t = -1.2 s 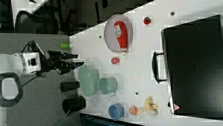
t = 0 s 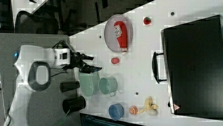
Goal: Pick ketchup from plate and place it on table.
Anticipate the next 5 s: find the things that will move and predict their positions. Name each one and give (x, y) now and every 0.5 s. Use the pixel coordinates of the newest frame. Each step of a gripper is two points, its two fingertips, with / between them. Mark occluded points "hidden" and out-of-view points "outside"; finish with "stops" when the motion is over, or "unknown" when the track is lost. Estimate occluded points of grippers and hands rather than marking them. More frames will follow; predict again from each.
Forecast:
red ketchup bottle: (121, 36) (121, 36) (121, 36) (121, 36) (121, 36) (120, 35) (119, 35) (107, 44) (93, 52) (113, 65) (129, 72)
black two-finger gripper: (102, 69)/(94, 58) (110, 61)/(102, 54) (118, 53)/(110, 49) (124, 44)/(115, 44) (125, 37)/(117, 37) (125, 34)/(118, 35) (124, 34)/(117, 35) (112, 43)/(105, 43) (99, 53)/(91, 53) (119, 66)/(112, 65) (135, 74)/(127, 72)

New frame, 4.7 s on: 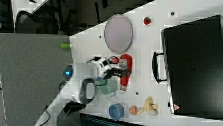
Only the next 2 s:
red ketchup bottle: (125, 71) (132, 73) (134, 74) stops
black two-finger gripper: (131, 73)/(123, 71) (138, 74)/(130, 73) (126, 72)/(118, 68) (108, 69)/(97, 61) (98, 67)/(86, 57)

